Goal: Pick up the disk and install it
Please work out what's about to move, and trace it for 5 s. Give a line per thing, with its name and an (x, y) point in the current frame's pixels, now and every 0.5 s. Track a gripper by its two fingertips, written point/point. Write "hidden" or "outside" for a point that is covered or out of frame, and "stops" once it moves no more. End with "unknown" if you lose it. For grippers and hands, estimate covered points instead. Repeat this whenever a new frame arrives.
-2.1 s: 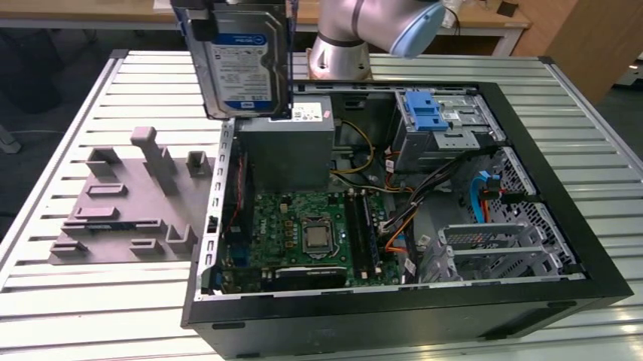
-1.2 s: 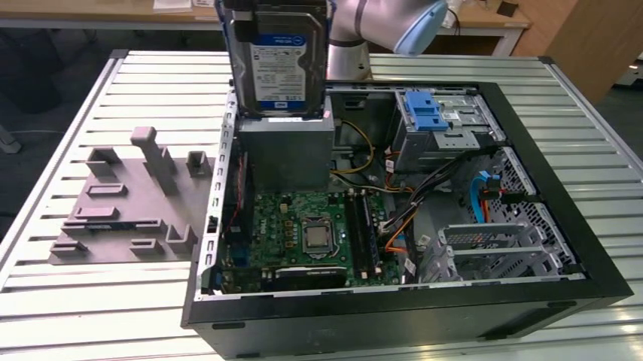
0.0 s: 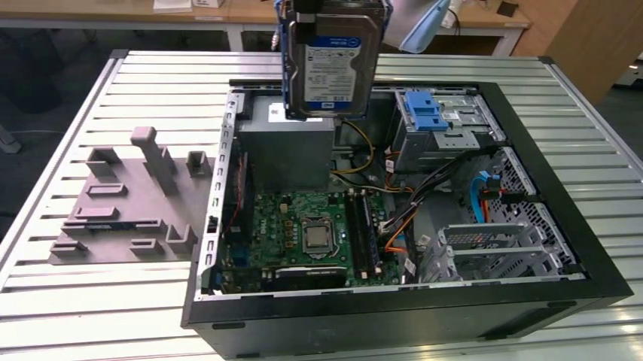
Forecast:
hard disk in blue caddy: (331, 58) (342, 61) (351, 67) (355, 75) (360, 81) (365, 82) (368, 83) (368, 83) (369, 90) (370, 97) (373, 105)
gripper: (301, 28)/(302, 41) (318, 29)/(319, 42) (319, 37)/(320, 50) (320, 48)/(321, 62) (332, 50)/(334, 65) (336, 51)/(338, 65) (336, 51)/(338, 65) (336, 51)/(338, 65) (336, 55)/(339, 70) (338, 64)/(340, 79) (339, 73)/(342, 90)

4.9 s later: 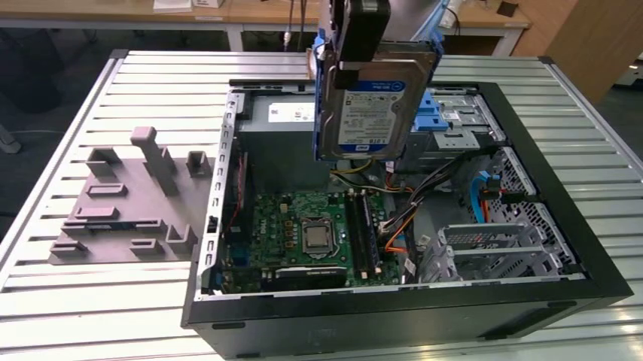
hard disk in blue caddy: (372, 102) (376, 115) (381, 127) (386, 133) (397, 135) (409, 137) (415, 142) (420, 147) (427, 152) (436, 156) (446, 162)
gripper: (339, 71)/(342, 88) (341, 82)/(343, 99) (343, 94)/(346, 113) (349, 101)/(352, 120) (365, 102)/(369, 122) (371, 103)/(376, 123) (373, 110)/(378, 130) (377, 118)/(382, 140) (390, 120)/(396, 142) (400, 125)/(407, 147) (405, 135)/(412, 158)

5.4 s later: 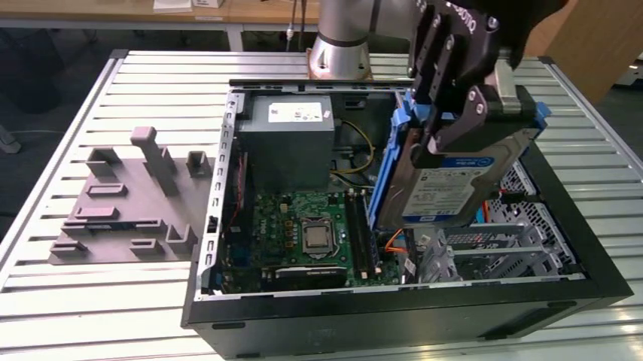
hard disk in blue caddy: (453, 168) (470, 173) (487, 178) (503, 183) (509, 184) (514, 184) (520, 185) (525, 185) (529, 186) (532, 187) (536, 189)
gripper: (417, 140)/(425, 163) (437, 143)/(447, 167) (456, 147)/(467, 172) (472, 153)/(483, 177) (489, 154)/(502, 178) (496, 154)/(509, 179) (498, 155)/(511, 180) (498, 155)/(511, 180) (499, 155)/(512, 180) (503, 157)/(517, 181) (510, 158)/(524, 182)

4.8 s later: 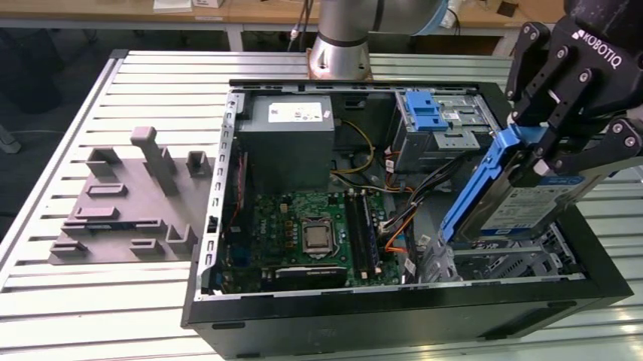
hard disk in blue caddy: (533, 188) (540, 190) (541, 193) (539, 197) (537, 198) (535, 200) (534, 202) (532, 205) (530, 207) (528, 209) (525, 212)
gripper: (507, 158)/(521, 182) (513, 160)/(527, 184) (511, 163)/(525, 187) (509, 167)/(522, 191) (507, 169)/(520, 193) (506, 171)/(518, 195) (504, 173)/(516, 197) (502, 175)/(515, 199) (501, 178)/(513, 201) (499, 181)/(510, 204) (496, 185)/(507, 208)

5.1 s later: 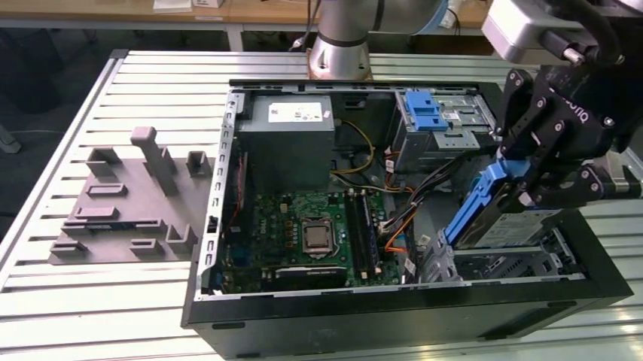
hard disk in blue caddy: (524, 213) (521, 217) (517, 221) (513, 225) (509, 230) (506, 232) (504, 235) (503, 236) (502, 237) (501, 239) (491, 248)
gripper: (495, 185)/(507, 209) (492, 191)/(503, 214) (489, 196)/(499, 219) (485, 201)/(495, 224) (481, 207)/(491, 229) (479, 210)/(489, 232) (477, 213)/(486, 236) (475, 216)/(484, 238) (475, 216)/(484, 238) (473, 218)/(482, 240) (471, 219)/(481, 242)

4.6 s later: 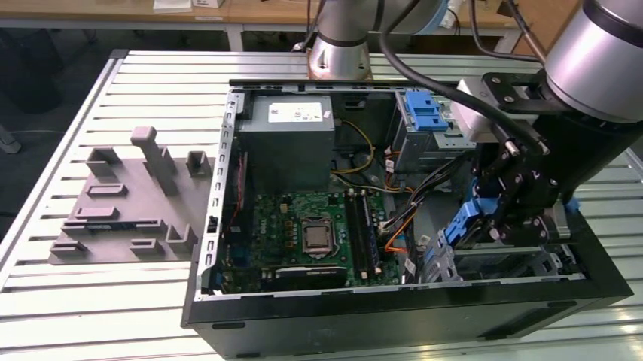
hard disk in blue caddy: (500, 240) (489, 250) (482, 257) stops
gripper: (473, 218)/(482, 240) (471, 219)/(481, 242) (471, 217)/(482, 244) (472, 222)/(479, 239) (475, 229)/(476, 232) (475, 230)/(476, 231) (475, 230)/(476, 231) (475, 230)/(476, 231) (480, 230)/(480, 231) (498, 229)/(499, 230) (507, 228)/(507, 229)

